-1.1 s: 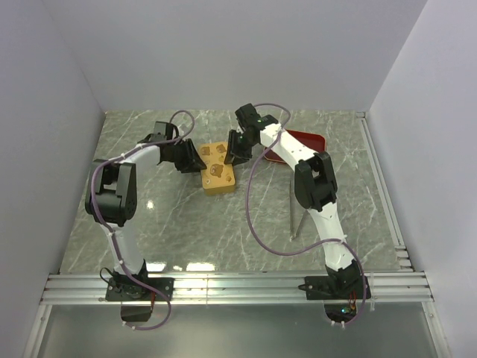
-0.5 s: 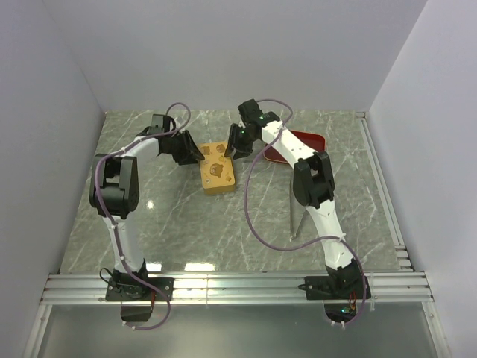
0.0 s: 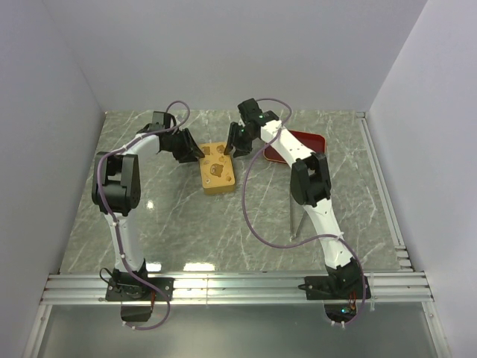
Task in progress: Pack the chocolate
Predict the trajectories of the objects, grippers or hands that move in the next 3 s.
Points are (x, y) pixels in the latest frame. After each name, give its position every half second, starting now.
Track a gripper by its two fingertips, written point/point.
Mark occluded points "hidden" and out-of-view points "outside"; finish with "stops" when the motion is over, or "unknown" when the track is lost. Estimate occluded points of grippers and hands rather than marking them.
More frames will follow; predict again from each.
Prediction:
robot's left gripper: (197, 160)/(203, 156) (197, 162)/(202, 157) (196, 163)/(202, 157) (182, 142)/(194, 135) (146, 137)/(159, 128) (128, 142)/(141, 131) (120, 141)/(133, 130)
robot's right gripper: (225, 154)/(233, 157) (225, 156)/(234, 158) (225, 156)/(235, 158) (221, 144)/(236, 147) (258, 129)/(274, 136) (303, 141)/(319, 149) (324, 142)/(341, 151)

